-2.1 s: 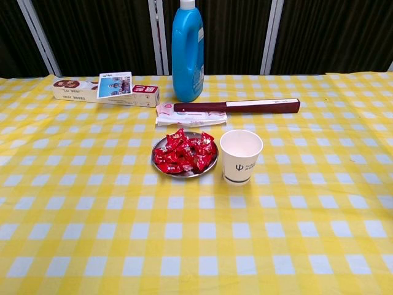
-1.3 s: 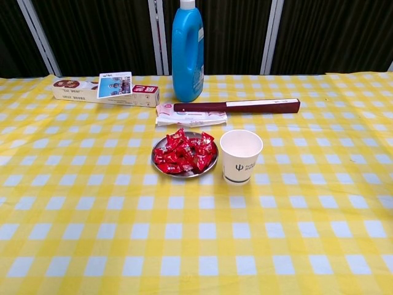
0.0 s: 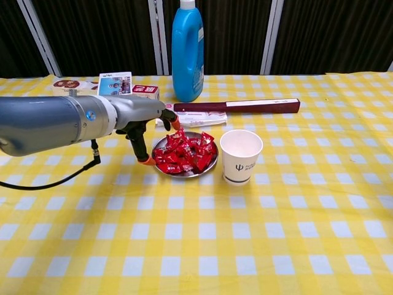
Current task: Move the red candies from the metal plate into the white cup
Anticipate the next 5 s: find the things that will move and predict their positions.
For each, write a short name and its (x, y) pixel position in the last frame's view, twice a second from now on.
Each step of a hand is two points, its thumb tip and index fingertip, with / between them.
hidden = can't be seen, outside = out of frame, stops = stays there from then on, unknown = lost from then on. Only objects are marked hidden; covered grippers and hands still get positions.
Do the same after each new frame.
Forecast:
red wrapped candy: (176, 137) (174, 140) (174, 139) (176, 126) (184, 102) (217, 94) (245, 112) hidden hidden hidden hidden
red wrapped candy: (169, 159) (171, 158) (174, 153) (177, 143) (185, 120) (218, 113) (240, 141) (235, 158) stops
red wrapped candy: (162, 152) (162, 152) (154, 148) (144, 152) (141, 161) stops
red wrapped candy: (184, 150) (184, 150) (188, 150) (189, 152) (189, 152) (189, 152) (189, 152) (189, 152) (189, 152) (189, 152) (192, 152)
red wrapped candy: (171, 168) (173, 168) (177, 163) (180, 165) (181, 164) (181, 164) (181, 164) (181, 164) (181, 164) (181, 164) (176, 161)
left robot hand: (155, 163)/(178, 129) (167, 168)/(185, 137) (170, 161)/(181, 140) (169, 146)/(175, 131) (178, 122)/(182, 107) (210, 116)/(214, 100) (235, 137)/(240, 123) (222, 133)/(229, 116) (193, 137)/(208, 107) (173, 163)/(192, 127) (181, 163)/(192, 143)

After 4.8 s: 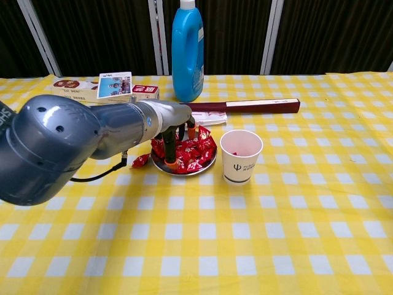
red wrapped candy: (189, 143) (190, 142) (177, 122) (217, 107) (236, 155) stops
red wrapped candy: (189, 152) (194, 152) (187, 152) (187, 152) (187, 152) (187, 152) (187, 152) (191, 152) (187, 154) (178, 147) (187, 123)
red wrapped candy: (203, 135) (210, 143) (209, 144) (209, 144) (209, 144) (209, 144) (209, 144) (210, 145) (203, 148) (191, 151) (190, 151)
red wrapped candy: (208, 145) (211, 152) (209, 154) (209, 154) (209, 154) (209, 154) (209, 154) (209, 156) (207, 157) (203, 158) (203, 157)
red wrapped candy: (206, 155) (201, 158) (197, 160) (197, 160) (197, 160) (197, 160) (197, 160) (198, 161) (194, 160) (187, 159) (187, 160)
red wrapped candy: (181, 164) (170, 159) (170, 162) (170, 162) (170, 162) (170, 162) (170, 162) (170, 162) (168, 163) (168, 164) (171, 164)
left robot hand: (176, 168)/(192, 138) (184, 155)/(189, 143) (172, 132)/(176, 121) (211, 114)/(214, 104) (239, 146)/(244, 132) (219, 135)/(232, 106) (185, 157)/(209, 121) (188, 163)/(207, 135) (184, 166)/(196, 146) (176, 155)/(181, 143) (187, 131)/(189, 121)

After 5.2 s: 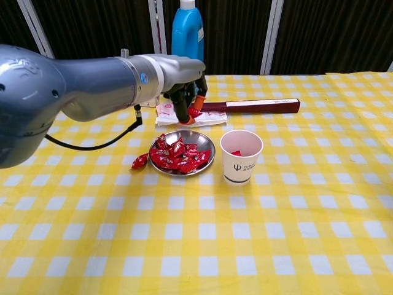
red wrapped candy: (193, 113) (237, 127) (240, 146) (241, 150) stops
red wrapped candy: (190, 151) (190, 151) (190, 151) (190, 151) (191, 150) (192, 152) (192, 157) (191, 150) (194, 140) (204, 123) (228, 122)
red wrapped candy: (187, 160) (187, 160) (187, 160) (187, 160) (187, 160) (189, 159) (195, 152) stops
left robot hand: (194, 121)/(195, 112) (238, 136)/(240, 125) (235, 138)/(245, 117) (194, 144)/(209, 116) (176, 161)/(190, 134) (177, 168)/(189, 145) (180, 163)/(185, 153) (180, 154)/(183, 144) (182, 144)/(186, 135) (193, 127)/(196, 119) (217, 125)/(219, 117)

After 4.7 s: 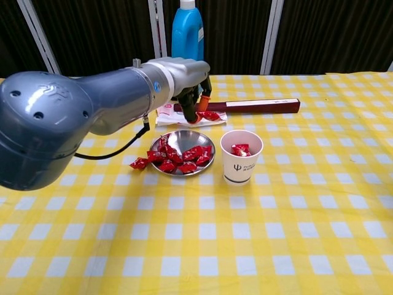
red wrapped candy: (139, 163) (139, 163) (139, 163) (139, 163) (139, 163) (139, 163) (142, 162) (158, 124) (198, 118) (236, 131) (240, 144)
red wrapped candy: (209, 116) (241, 127) (241, 147) stops
red wrapped candy: (167, 166) (167, 166) (167, 166) (167, 166) (167, 166) (167, 166) (177, 166) stops
left robot hand: (200, 119)/(201, 111) (229, 128)/(232, 121) (233, 140)/(239, 125) (184, 120)/(197, 90) (127, 161)/(138, 137) (134, 172)/(142, 154) (142, 168)/(146, 160) (160, 131)/(162, 122) (199, 125)/(202, 115) (236, 139)/(239, 125) (235, 141)/(241, 119)

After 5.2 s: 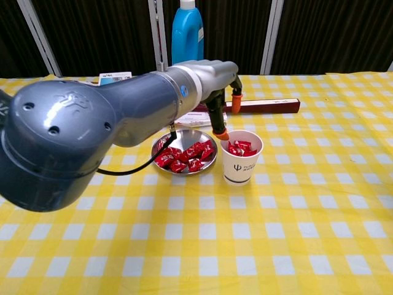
red wrapped candy: (207, 150) (207, 150) (207, 151) (207, 149) (205, 141) (239, 120) (249, 133) (250, 150) (247, 152) stops
red wrapped candy: (194, 150) (194, 150) (195, 150) (196, 145) (193, 133) (228, 111) (238, 122) (241, 139) (241, 143) stops
left robot hand: (228, 138)/(235, 114) (190, 145)/(198, 123) (190, 156)/(197, 139) (196, 155)/(200, 146) (193, 143)/(196, 136) (229, 122)/(232, 114) (237, 135)/(239, 125) (243, 148)/(246, 135) (242, 138)/(248, 114) (214, 132)/(220, 109) (174, 160)/(182, 140)

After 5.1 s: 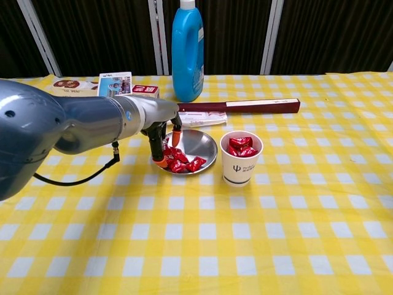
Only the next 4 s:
red wrapped candy: (177, 166) (186, 160) (188, 160) (192, 158) (193, 145) (219, 122) (248, 130) (246, 142) (234, 149)
left robot hand: (166, 165)/(174, 146) (178, 166)/(186, 150) (183, 162)/(189, 145) (190, 164)/(193, 153) (191, 150)/(193, 139) (217, 129)/(217, 118) (246, 135)/(248, 122) (240, 132)/(246, 111) (211, 98)/(216, 74)

